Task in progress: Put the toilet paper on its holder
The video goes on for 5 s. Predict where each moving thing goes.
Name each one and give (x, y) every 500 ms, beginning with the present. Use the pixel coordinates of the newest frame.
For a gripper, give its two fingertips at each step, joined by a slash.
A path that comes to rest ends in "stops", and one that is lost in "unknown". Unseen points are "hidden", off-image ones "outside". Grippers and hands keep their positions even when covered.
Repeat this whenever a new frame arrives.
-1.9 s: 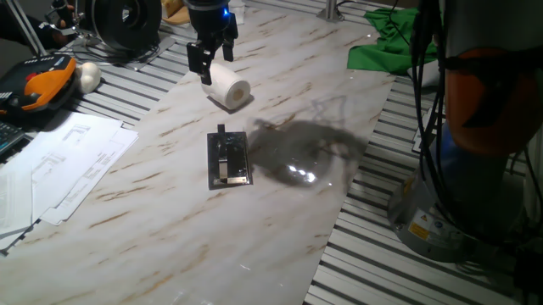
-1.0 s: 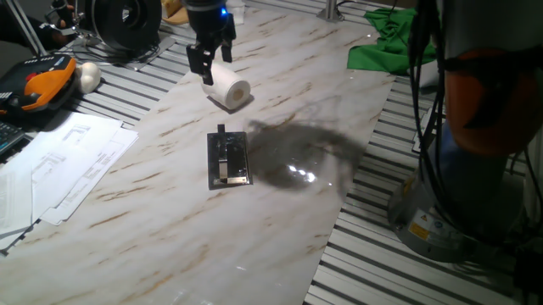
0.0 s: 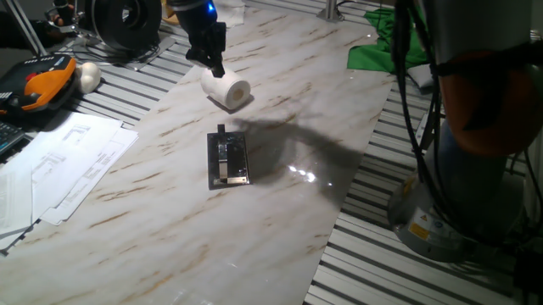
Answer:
gripper: (220, 75)/(222, 71) (216, 75)/(216, 75) (217, 79)/(217, 79) (218, 78)/(218, 78) (217, 78)/(217, 78) (217, 79)/(219, 77) (208, 78)/(222, 66) (196, 70)/(218, 50) stops

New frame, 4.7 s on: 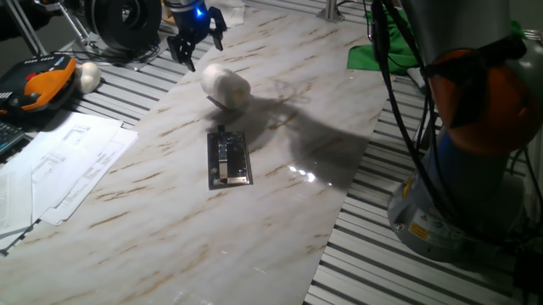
gripper: (194, 68)/(220, 49) (197, 70)/(221, 51) (201, 74)/(224, 56) (206, 77)/(228, 60) (210, 81)/(231, 64) (211, 83)/(233, 67) (214, 85)/(232, 72) (215, 80)/(228, 71) (211, 77)/(225, 70) (207, 80)/(223, 74) (206, 85)/(223, 81)

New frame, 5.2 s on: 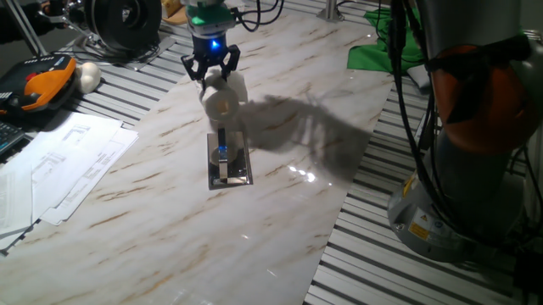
white toilet paper roll: (220, 95) (218, 97) (217, 98) (218, 99) (219, 103) (220, 111) (221, 116) (224, 124) (226, 131) (227, 137) (225, 141)
gripper: (205, 87)/(223, 83) (204, 91)/(222, 87) (204, 91)/(221, 87) (204, 91)/(221, 87) (204, 92)/(222, 89) (207, 101)/(225, 98) (208, 105)/(227, 102) (211, 112)/(229, 110) (214, 119)/(233, 117) (215, 124)/(234, 122) (215, 132)/(235, 130)

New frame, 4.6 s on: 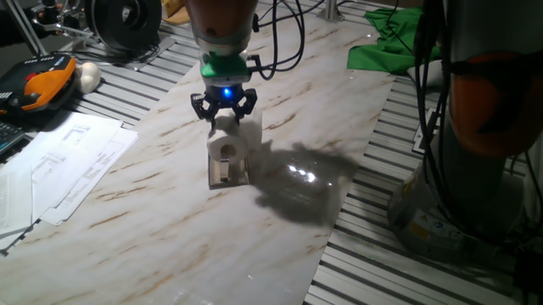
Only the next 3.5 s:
white toilet paper roll: (227, 138) (224, 142) (222, 147) stops
gripper: (215, 127)/(235, 125) (215, 132)/(235, 131) (213, 132)/(237, 130) (204, 126)/(242, 124) (206, 117)/(235, 110) (217, 103)/(229, 99) (222, 83)/(222, 83) (219, 75)/(219, 75)

